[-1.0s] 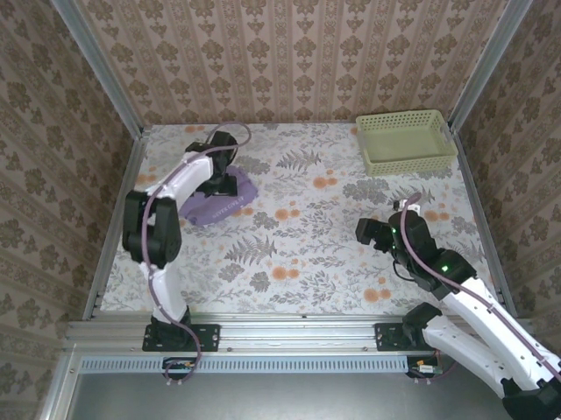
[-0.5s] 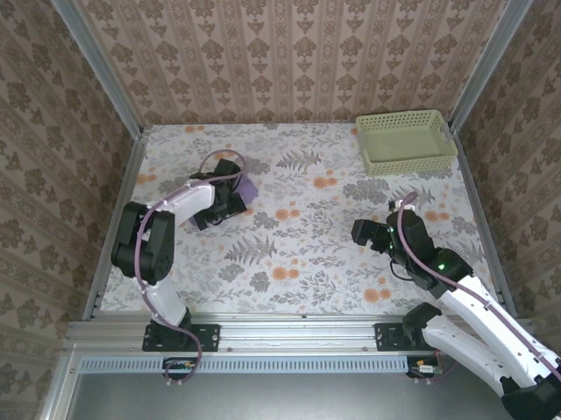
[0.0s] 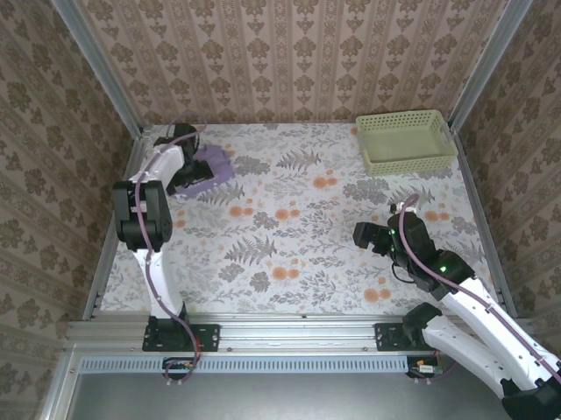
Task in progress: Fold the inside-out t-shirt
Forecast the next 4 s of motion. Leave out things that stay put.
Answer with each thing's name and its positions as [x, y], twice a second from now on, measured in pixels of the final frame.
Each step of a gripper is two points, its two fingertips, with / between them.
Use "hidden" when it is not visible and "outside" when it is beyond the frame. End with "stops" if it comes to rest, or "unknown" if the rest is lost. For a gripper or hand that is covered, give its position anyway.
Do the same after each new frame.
folded purple t-shirt: [198, 171] [181, 162] [174, 158] stops
robot's left gripper: [177, 191]/[203, 180] [143, 175]/[168, 166] [145, 189]/[176, 179] [156, 216]/[187, 210] [169, 207]/[199, 206] [169, 200]/[199, 199] stops
robot's right gripper: [361, 227]/[392, 234] [358, 230]/[389, 236] [374, 209]/[408, 216] [383, 205]/[415, 209] [375, 195]/[407, 195] stops

